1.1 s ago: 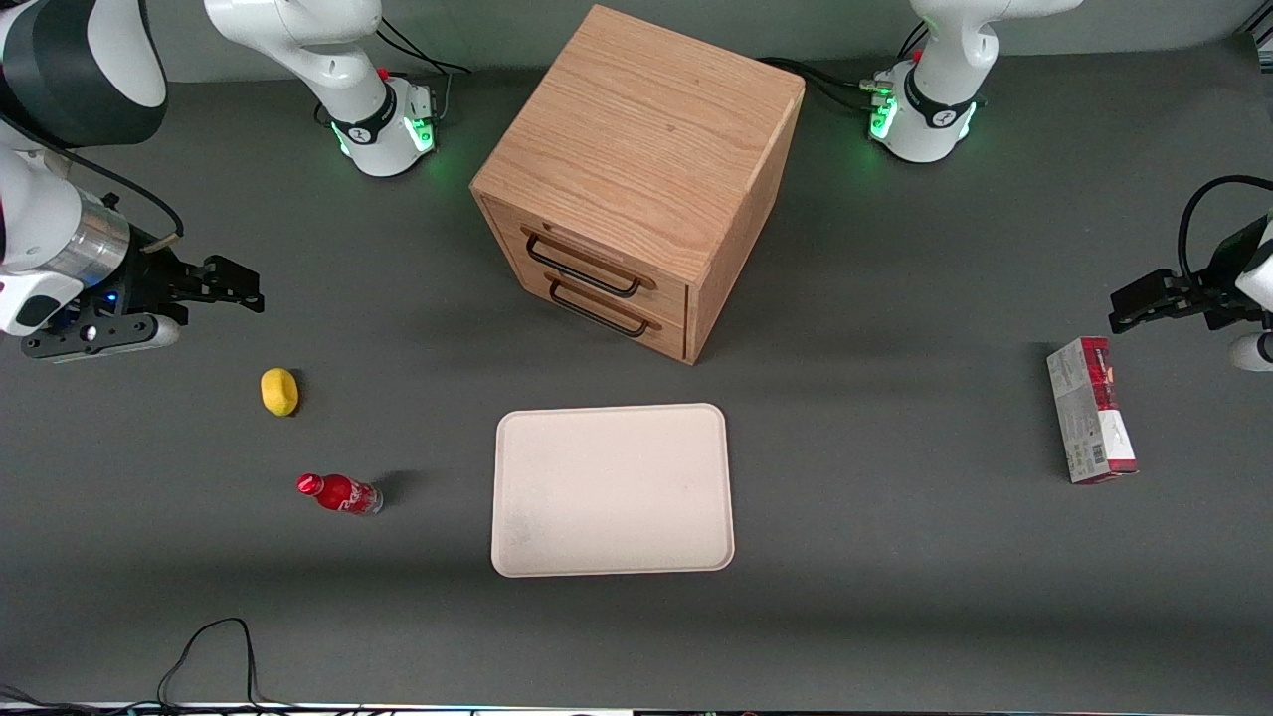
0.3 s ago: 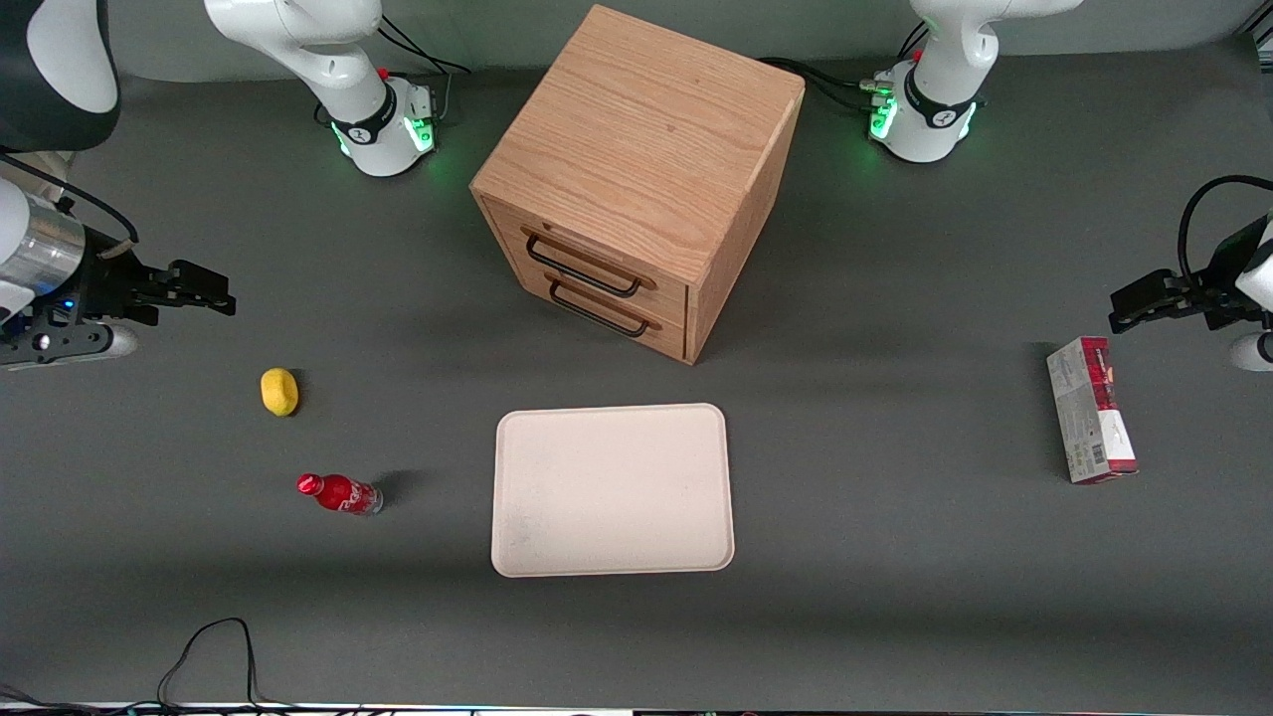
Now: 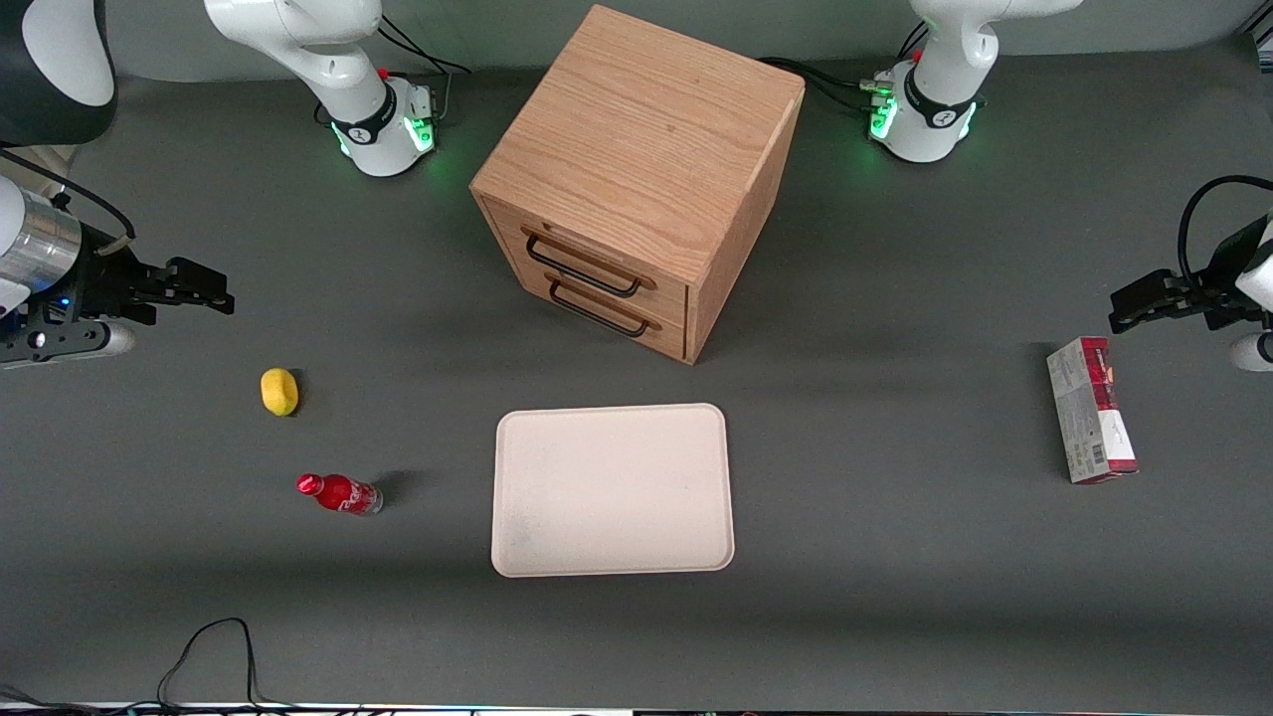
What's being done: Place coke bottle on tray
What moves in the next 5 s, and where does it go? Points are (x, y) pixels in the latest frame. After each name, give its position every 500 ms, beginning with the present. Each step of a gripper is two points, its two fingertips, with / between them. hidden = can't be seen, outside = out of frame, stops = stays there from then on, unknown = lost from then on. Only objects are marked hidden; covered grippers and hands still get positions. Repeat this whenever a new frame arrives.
red coke bottle: (342, 493) (342, 493) (342, 493) (342, 493) (342, 493) (342, 493) (342, 493) (342, 493) (333, 487) (268, 414) (260, 335)
gripper: (159, 317)/(230, 307) (163, 338)/(235, 329) (194, 452)/(263, 444) (228, 475)/(295, 466) (281, 503)/(341, 495) (291, 487)/(348, 480) (288, 480)/(344, 473) (311, 478)/(330, 476) (304, 477)/(323, 475) (224, 389)/(247, 387) (214, 295)/(237, 291)

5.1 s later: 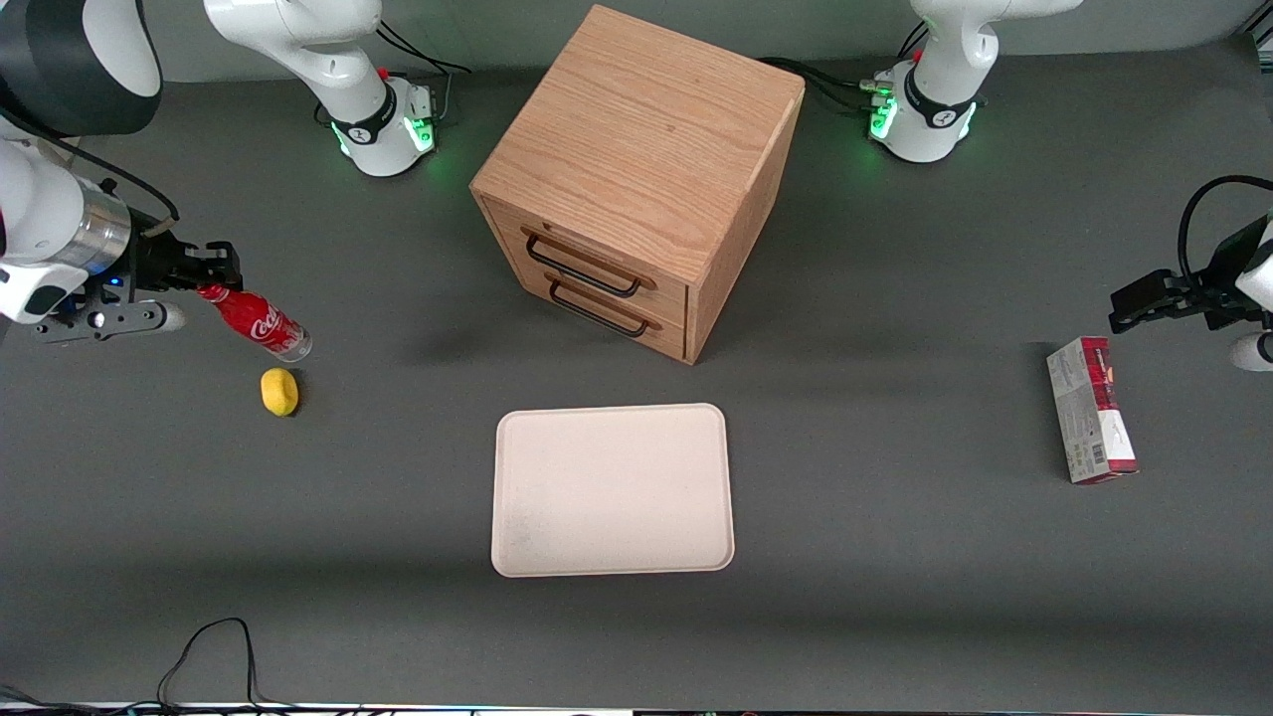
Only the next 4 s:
red coke bottle: (259, 322) (281, 361) (375, 445) (467, 498) (486, 509) (502, 516) stops
gripper: (216, 288)/(239, 285) (225, 322)/(247, 319) (342, 424)/(364, 426) (449, 464)/(469, 469) (471, 480)/(490, 486) (482, 485)/(499, 492) (495, 484)/(511, 493) (479, 479)/(524, 503) (410, 443)/(473, 453)

